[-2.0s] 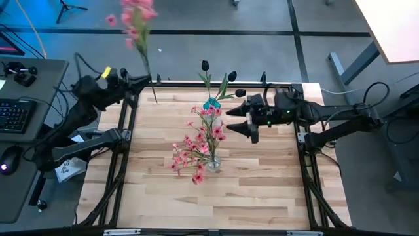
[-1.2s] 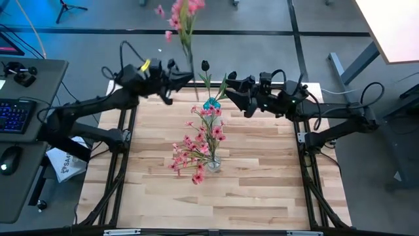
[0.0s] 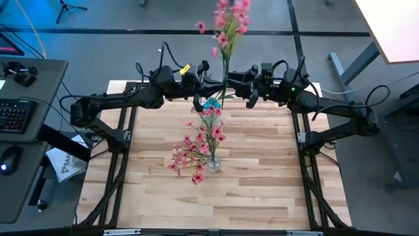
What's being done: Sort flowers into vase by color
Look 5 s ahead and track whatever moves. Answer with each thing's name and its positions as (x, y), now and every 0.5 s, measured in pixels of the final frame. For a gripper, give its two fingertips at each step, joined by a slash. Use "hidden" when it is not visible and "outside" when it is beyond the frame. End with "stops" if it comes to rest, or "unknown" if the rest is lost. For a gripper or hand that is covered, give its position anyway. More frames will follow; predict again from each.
pink flower stem: (228, 36) (237, 45) (245, 49) (270, 58) (274, 85) (261, 127) (250, 134) (241, 134) (235, 136) (234, 136) (224, 142)
robot's left gripper: (226, 84)/(226, 84) (226, 90)/(226, 90) (226, 91)/(226, 91) (219, 81)/(219, 84) (185, 84)/(185, 88) (175, 95)/(176, 98) (175, 94)/(176, 97) (172, 95)/(172, 99) (165, 91)/(165, 95) stops
robot's right gripper: (228, 80)/(228, 74) (222, 84)/(223, 80) (223, 86)/(223, 84) (238, 79)/(238, 79) (251, 119)/(251, 119) (236, 154)/(236, 154) (223, 154)/(223, 154) (219, 151)/(219, 151) (217, 152)/(217, 152) (217, 154)/(217, 147) (217, 162)/(216, 147)

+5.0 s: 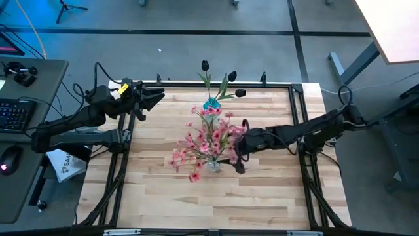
robot's left gripper: (164, 90)/(165, 94) (160, 89)/(160, 93) (160, 92)/(161, 97) (168, 109)/(167, 111) (167, 117)/(167, 117) (168, 118)/(168, 118) (168, 119)/(168, 119) (168, 124)/(168, 124) (165, 124)/(165, 124) stops
robot's right gripper: (217, 162)/(216, 147) (228, 160)/(226, 146) (256, 146)/(255, 132) (275, 125)/(276, 120) (271, 135)/(271, 135) (267, 144)/(267, 144) stops

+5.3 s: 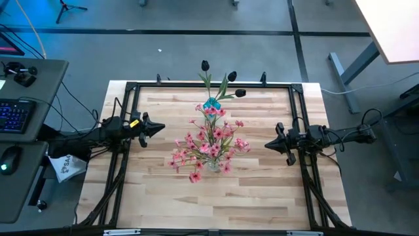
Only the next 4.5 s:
robot's left gripper: (165, 126)/(165, 126) (164, 143)/(164, 144) stops

